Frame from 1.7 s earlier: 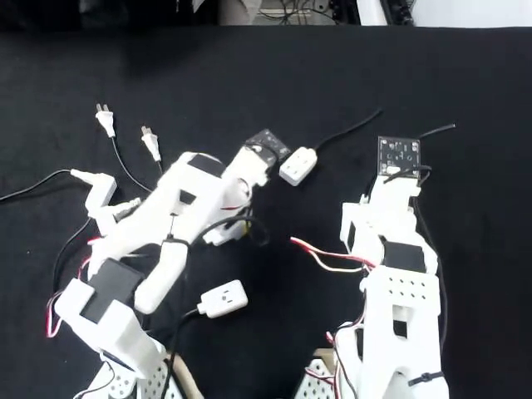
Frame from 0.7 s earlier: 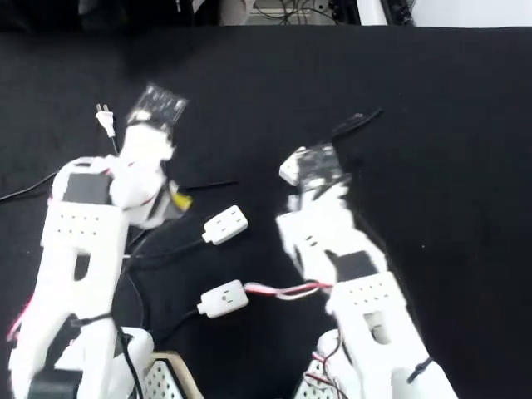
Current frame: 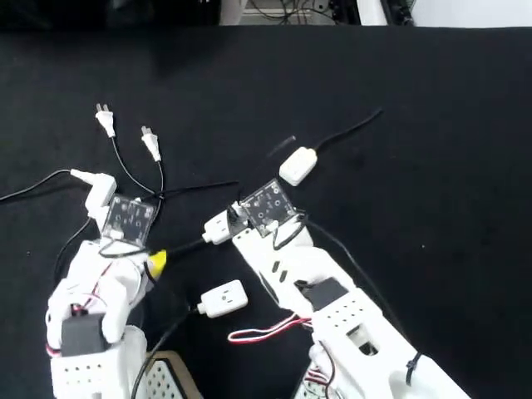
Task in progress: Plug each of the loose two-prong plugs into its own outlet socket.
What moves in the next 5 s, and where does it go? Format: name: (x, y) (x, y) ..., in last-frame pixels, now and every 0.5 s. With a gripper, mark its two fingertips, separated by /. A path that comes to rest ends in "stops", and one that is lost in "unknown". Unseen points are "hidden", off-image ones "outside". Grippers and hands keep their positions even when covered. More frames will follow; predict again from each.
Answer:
white two-prong plug: (238, 211) (234, 206) (234, 209) (237, 214) hidden hidden (229, 221) (232, 221) (235, 219) hidden hidden
left gripper: (165, 251)/(131, 239) (157, 263)/(127, 252) (154, 268)/(125, 258) (154, 268)/(125, 258) (154, 268)/(125, 258) (157, 268)/(127, 258) (192, 262)/(160, 246) (228, 253)/(199, 232) (241, 250)/(215, 226) (215, 231)/(197, 213) (149, 211)/(126, 200)
right gripper: (230, 212)/(244, 205) (227, 212)/(242, 205) (227, 215)/(242, 207) (230, 222)/(244, 213) (225, 227)/(239, 217) (227, 231)/(242, 217) (268, 219)/(281, 200) (325, 202)/(337, 181) (333, 204)/(352, 191) (332, 208)/(351, 196) (331, 210)/(350, 198)

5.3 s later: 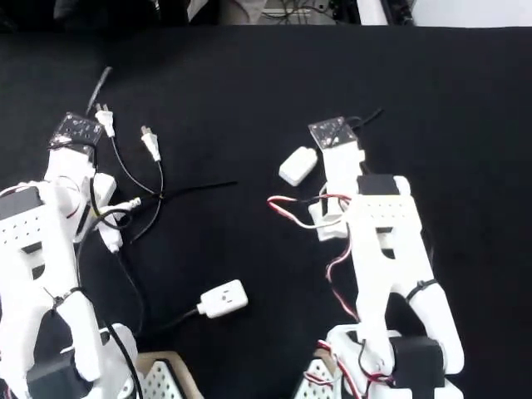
white outlet socket: (223, 299) (223, 299) (223, 299) (223, 299) (211, 273) (214, 251) (219, 248) (222, 254) hidden hidden (209, 249)
white two-prong plug: hidden (73, 206) (55, 219) (49, 221) stops
left gripper: (91, 215)/(66, 209) (169, 296)/(143, 260) (204, 322)/(188, 284) (226, 316)/(209, 288) (220, 281)/(203, 262) (226, 260)/(209, 241) (232, 257)/(213, 238) (233, 265)/(215, 245) (247, 267)/(226, 247) (250, 262)/(228, 242) (229, 255)/(209, 237)

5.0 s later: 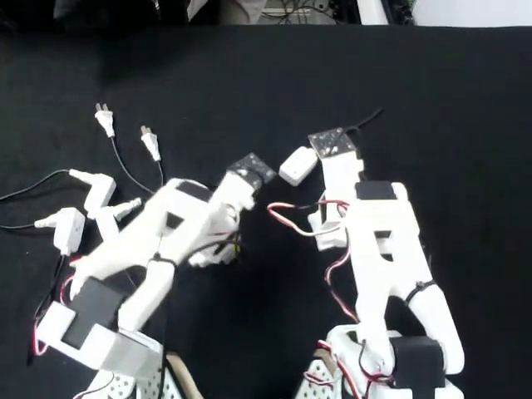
white outlet socket: (209, 249) (194, 238) (187, 231) (185, 229) (185, 229) (186, 232) (206, 255) (212, 256) stops
left gripper: (229, 255)/(209, 237) (207, 244)/(187, 227) (198, 237)/(178, 222) (200, 233)/(176, 219) (209, 232)/(180, 216) (208, 239)/(181, 220) (219, 262)/(200, 244) (224, 268)/(200, 245) (136, 225)/(96, 221) (149, 192)/(106, 188) (162, 159)/(117, 155)
right gripper: (329, 218)/(348, 205) (329, 218)/(348, 205) (329, 218)/(348, 205) (329, 218)/(348, 205) (329, 218)/(348, 205) (329, 218)/(348, 205) (329, 218)/(348, 205) (329, 218)/(348, 205) (287, 204)/(305, 190) (267, 189)/(285, 175) (247, 174)/(265, 159)

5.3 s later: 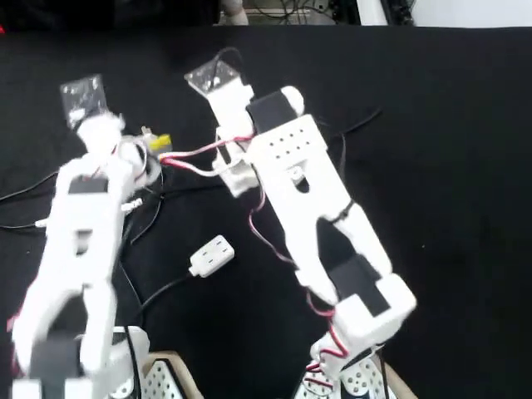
white two-prong plug: (150, 143) hidden hidden hidden hidden hidden hidden hidden (277, 303) hidden hidden
left gripper: (170, 140)/(123, 136) (174, 140)/(136, 139) (170, 147)/(143, 145) (167, 165)/(151, 161) (183, 200)/(169, 193) (211, 236)/(196, 227) (233, 278)/(222, 265) (225, 285)/(207, 265) (209, 282)/(181, 256) (184, 259)/(153, 250) (165, 278)/(140, 266)
right gripper: (235, 165)/(254, 150) (248, 209)/(265, 194) (255, 235)/(272, 219) (255, 237)/(272, 220) (274, 236)/(291, 219) (323, 238)/(339, 220) (378, 259)/(393, 241) (365, 273)/(376, 253) (334, 285)/(340, 262) (263, 307)/(267, 283) (255, 307)/(261, 286)

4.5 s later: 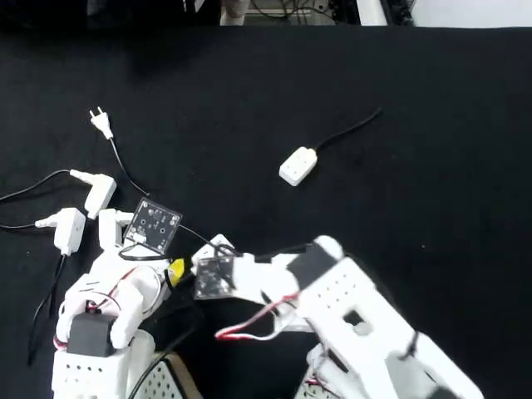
left gripper: (184, 259)/(153, 250) (165, 278)/(140, 266) (165, 279)/(139, 267) (165, 280)/(139, 268) (165, 280)/(139, 268) (165, 279)/(139, 268) (168, 222)/(119, 221) (170, 215)/(126, 211) (172, 207)/(134, 200) (176, 193)/(134, 195) (181, 174)/(129, 193)
right gripper: (263, 307)/(267, 283) (255, 307)/(261, 286) (259, 308)/(263, 288) (262, 310)/(265, 290) (266, 310)/(269, 293) (267, 309)/(269, 295) (280, 278)/(286, 265) (303, 251)/(312, 242) (325, 224)/(338, 218) (327, 209)/(341, 204) (315, 202)/(329, 197)

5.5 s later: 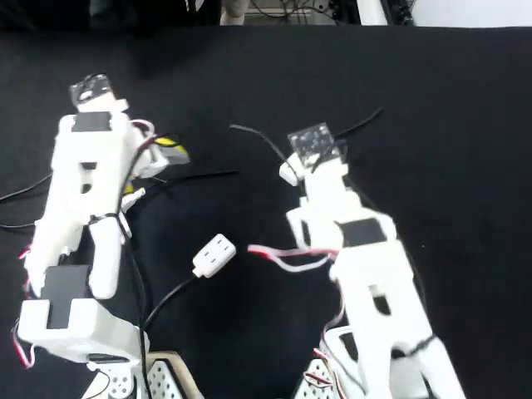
white two-prong plug: hidden (260, 196) (227, 203) (204, 212) (206, 220) (213, 227) (222, 235) (224, 239) (226, 236) (228, 230) (226, 229)
left gripper: (186, 155)/(124, 191) (179, 220)/(119, 224) (196, 236)/(117, 231) (208, 235)/(115, 231) (205, 230)/(113, 230) (195, 244)/(120, 238) (175, 266)/(121, 249) (167, 267)/(109, 250) stops
right gripper: (303, 195)/(317, 190) (259, 196)/(274, 188) (217, 205)/(234, 196) (194, 214)/(212, 205) (197, 220)/(216, 212) (205, 229)/(223, 220) (213, 238)/(231, 228) (216, 241)/(233, 232) (217, 240)/(235, 231) stops

